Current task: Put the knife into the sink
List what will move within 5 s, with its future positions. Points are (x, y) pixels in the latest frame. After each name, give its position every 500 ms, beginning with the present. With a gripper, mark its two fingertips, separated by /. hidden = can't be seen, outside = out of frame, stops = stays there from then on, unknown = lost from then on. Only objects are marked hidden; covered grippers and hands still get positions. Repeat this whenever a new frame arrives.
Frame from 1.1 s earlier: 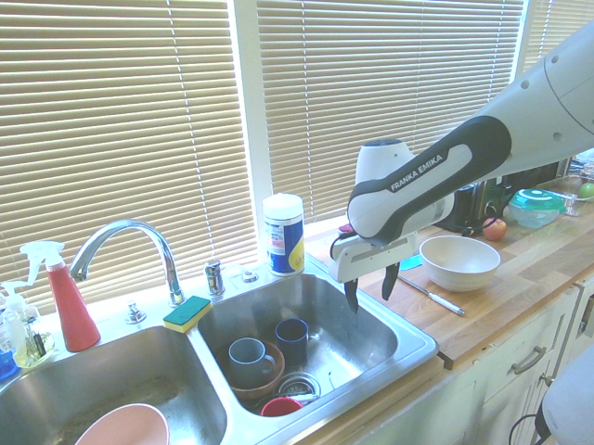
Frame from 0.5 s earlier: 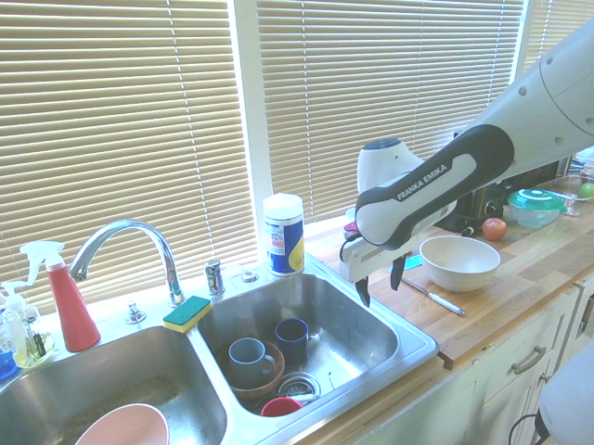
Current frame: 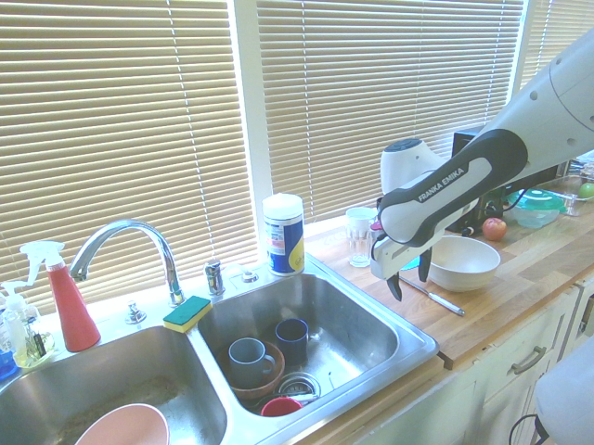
silver knife: (430, 295) (430, 295) (430, 295) (430, 295) (430, 295) (430, 295) (430, 295) (416, 280) (373, 271) (309, 313) (293, 352)
robot gripper: (399, 300)/(423, 281) (423, 310)/(447, 291) (435, 314)/(459, 298) (434, 315)/(460, 303) (433, 315)/(459, 304) (437, 313)/(454, 305) (441, 310)/(450, 306) (428, 295)/(436, 291) (386, 287)/(393, 283) (317, 327)/(325, 324) (297, 365)/(306, 361)

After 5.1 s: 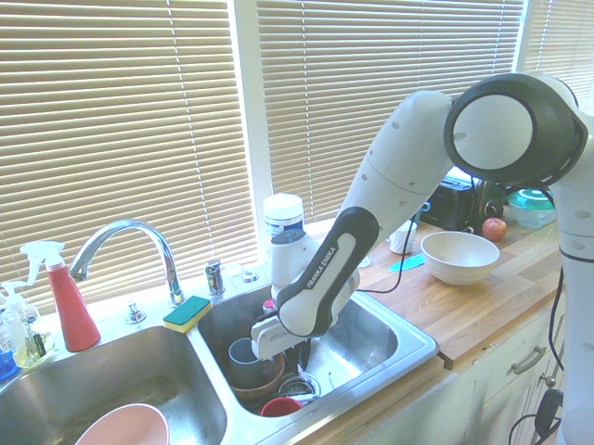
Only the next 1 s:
robot gripper: (295, 374)/(304, 370) (298, 384)/(306, 380) (295, 386)/(309, 379)

